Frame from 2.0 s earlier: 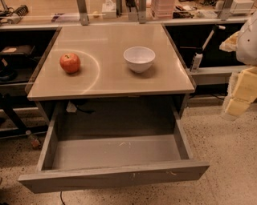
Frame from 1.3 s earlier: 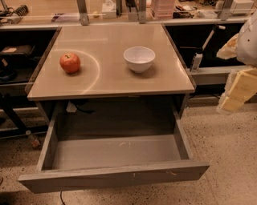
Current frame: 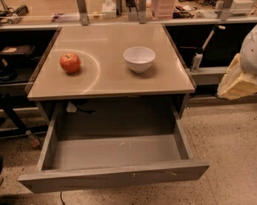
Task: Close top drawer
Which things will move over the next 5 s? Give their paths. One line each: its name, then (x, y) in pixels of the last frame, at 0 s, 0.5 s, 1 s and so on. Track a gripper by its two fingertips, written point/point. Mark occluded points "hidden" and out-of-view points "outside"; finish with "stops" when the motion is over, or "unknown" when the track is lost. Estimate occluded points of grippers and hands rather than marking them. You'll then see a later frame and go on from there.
gray top drawer: (115, 144) (115, 144) (115, 144) (115, 144) (115, 144) (115, 144) (115, 144) (115, 141) (115, 139) (115, 136) (115, 135)
robot gripper with yellow fingers: (218, 90)/(219, 96) (215, 118)/(216, 123) (206, 152)/(206, 157) (197, 159)/(198, 165) (184, 167)/(185, 173) (178, 173)/(179, 179) (173, 174)/(174, 181) (170, 169)/(172, 176) (168, 165)/(169, 171) (166, 162)/(167, 167) (166, 161)/(167, 168)

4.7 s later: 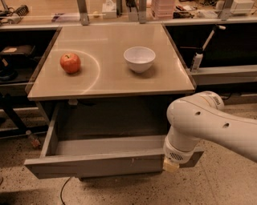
gray top drawer: (115, 135) (115, 135) (115, 133) (114, 128) (114, 125) (114, 125) (114, 125) (114, 125) (114, 125) (114, 123) (114, 122)
robot gripper with yellow fingers: (166, 162)/(167, 167) (166, 161)/(167, 168) (167, 156)/(165, 180) (168, 148)/(163, 192) (167, 149)/(164, 185) (166, 154)/(165, 175) (164, 158)/(165, 164) (159, 149)/(160, 155) (155, 143)/(157, 148) (155, 139)/(156, 144) (155, 139)/(156, 143)

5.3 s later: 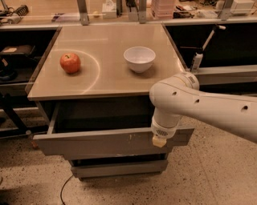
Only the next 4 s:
gray top drawer: (114, 122) (114, 120) (114, 112) stops
robot gripper with yellow fingers: (155, 139)/(156, 143) (156, 133)/(154, 158) (158, 123)/(153, 165) (157, 130)/(154, 157) (155, 140)/(156, 145) (152, 133)/(153, 138) (149, 126)/(151, 131) (148, 123)/(149, 128) (149, 123)/(150, 128)

